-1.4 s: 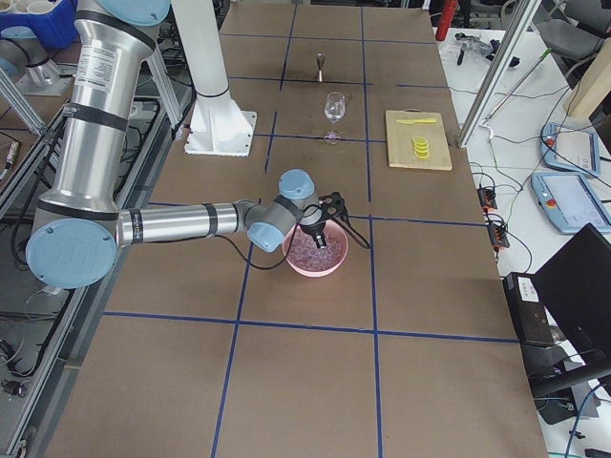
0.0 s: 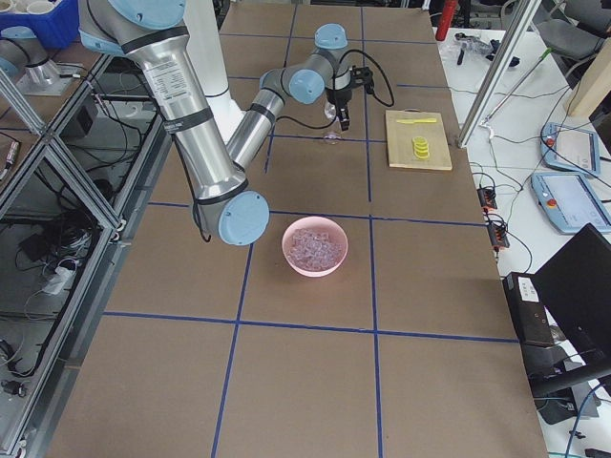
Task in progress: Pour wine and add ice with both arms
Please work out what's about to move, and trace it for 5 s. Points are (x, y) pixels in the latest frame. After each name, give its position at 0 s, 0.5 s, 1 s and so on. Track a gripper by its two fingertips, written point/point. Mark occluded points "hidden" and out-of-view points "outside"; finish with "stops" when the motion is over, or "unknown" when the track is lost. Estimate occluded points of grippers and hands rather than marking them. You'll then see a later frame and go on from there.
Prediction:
clear ice cube: (345, 129) (341, 117) (338, 105) (335, 95) (333, 97) (333, 105) (334, 115) stops
robot's right gripper: (342, 121)/(343, 128) (338, 105)/(339, 111) (336, 93)/(336, 98) (335, 92)/(335, 97) (332, 88)/(333, 98) (337, 87)/(338, 102) (352, 119)/(358, 135) (364, 177)/(376, 197) (346, 250)/(360, 278) (318, 293)/(325, 326) (312, 297)/(314, 331)

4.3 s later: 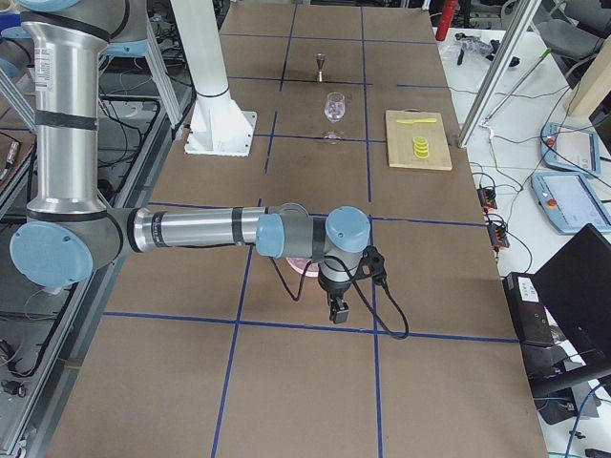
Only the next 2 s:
robot's right gripper: (325, 283)/(335, 315) (313, 298)/(317, 331) (312, 296)/(315, 329) stops

